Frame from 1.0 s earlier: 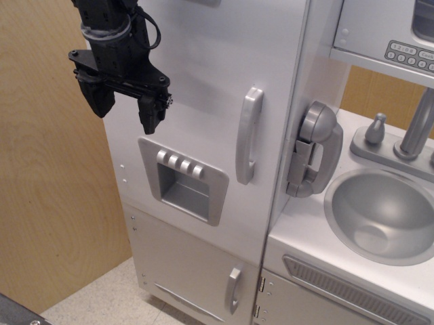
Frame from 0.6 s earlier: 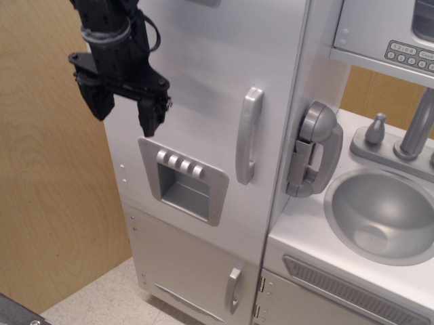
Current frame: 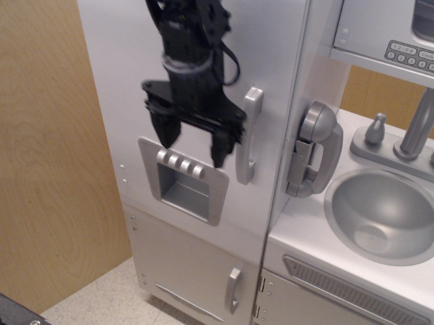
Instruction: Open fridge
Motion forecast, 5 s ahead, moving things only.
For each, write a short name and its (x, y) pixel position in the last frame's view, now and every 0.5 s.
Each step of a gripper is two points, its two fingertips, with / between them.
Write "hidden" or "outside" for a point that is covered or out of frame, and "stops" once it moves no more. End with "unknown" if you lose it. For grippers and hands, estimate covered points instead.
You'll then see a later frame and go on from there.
white fridge door with handle and dispenser: (194, 116) (194, 116) (194, 116) (194, 116) (194, 116) (178, 127) (167, 132) stops
black two-finger gripper: (167, 148)/(218, 167) (211, 168)/(262, 192) (212, 162)/(264, 183) (220, 149)/(259, 164) (231, 148)/(249, 155) (187, 171)/(206, 183) (127, 186)/(167, 213) (171, 211)/(215, 248) (236, 229)/(281, 269) (239, 207)/(284, 244) (241, 184)/(287, 218)

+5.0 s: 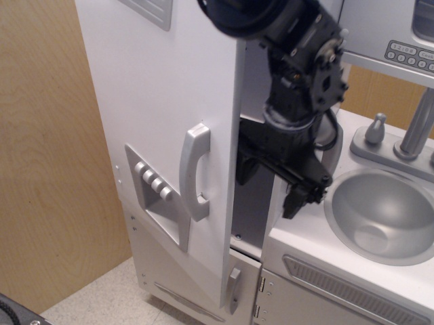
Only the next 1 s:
white fridge door with handle and dispenser: (167, 132) (144, 143) (113, 156)
black two-finger gripper: (241, 184)/(287, 218) (195, 201)/(239, 239) (138, 213)/(180, 253)

